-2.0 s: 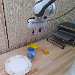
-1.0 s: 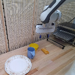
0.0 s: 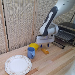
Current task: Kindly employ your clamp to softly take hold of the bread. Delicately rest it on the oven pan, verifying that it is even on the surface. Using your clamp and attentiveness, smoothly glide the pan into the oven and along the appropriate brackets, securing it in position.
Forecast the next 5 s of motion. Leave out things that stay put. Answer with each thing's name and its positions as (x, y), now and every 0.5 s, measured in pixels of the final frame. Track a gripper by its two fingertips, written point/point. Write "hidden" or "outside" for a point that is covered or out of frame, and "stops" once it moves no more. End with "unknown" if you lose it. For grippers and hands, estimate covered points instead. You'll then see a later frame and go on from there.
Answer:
golden bread loaf: (45, 51) (45, 51) (45, 51) (44, 51) (44, 48) (43, 42) (43, 36) (44, 33) (49, 30) (54, 29) (59, 29)
gripper: (48, 46)/(42, 46) (49, 49)/(43, 50) (49, 50)/(43, 51) (47, 51)/(43, 51) (46, 48)/(42, 48) (46, 41)/(42, 41) (46, 36)/(42, 35) (46, 33)/(43, 32) (51, 31)/(47, 30) (57, 30)/(54, 29) (61, 29)/(58, 28)

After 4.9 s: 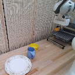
golden bread loaf: (59, 29) (60, 29) (61, 29) (60, 32) (59, 34) stops
gripper: (61, 29)/(58, 29) (63, 28)/(60, 27) (64, 29)/(61, 29) (62, 32)/(59, 31) (62, 34)/(59, 33) (62, 34)/(58, 32) (61, 26)/(57, 25) (61, 25)/(56, 25) (62, 25)/(56, 25) (63, 19)/(56, 19) (64, 12)/(57, 12)

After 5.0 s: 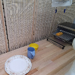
gripper: (64, 12)/(57, 12) (63, 13)/(56, 15) (63, 14)/(56, 17) (64, 14)/(57, 18) (62, 15)/(57, 20) (58, 20)/(53, 24) (57, 22)/(53, 27) (58, 24)/(55, 29) (58, 28)/(55, 33) (58, 33)/(55, 38) (60, 34)/(57, 39)

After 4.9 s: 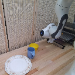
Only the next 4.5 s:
ridged metal oven pan: (64, 35) (64, 35) (64, 35) (64, 35) (65, 34) (65, 33) (66, 33) (67, 33) (69, 33) (69, 33)
gripper: (59, 34)/(57, 39) (61, 34)/(59, 39) (63, 35)/(60, 39) (62, 37)/(61, 39) (63, 36)/(63, 37) (63, 35)/(63, 36) (64, 35)/(63, 36) (65, 35)/(65, 36) (68, 34)/(68, 36) (68, 33)/(66, 36)

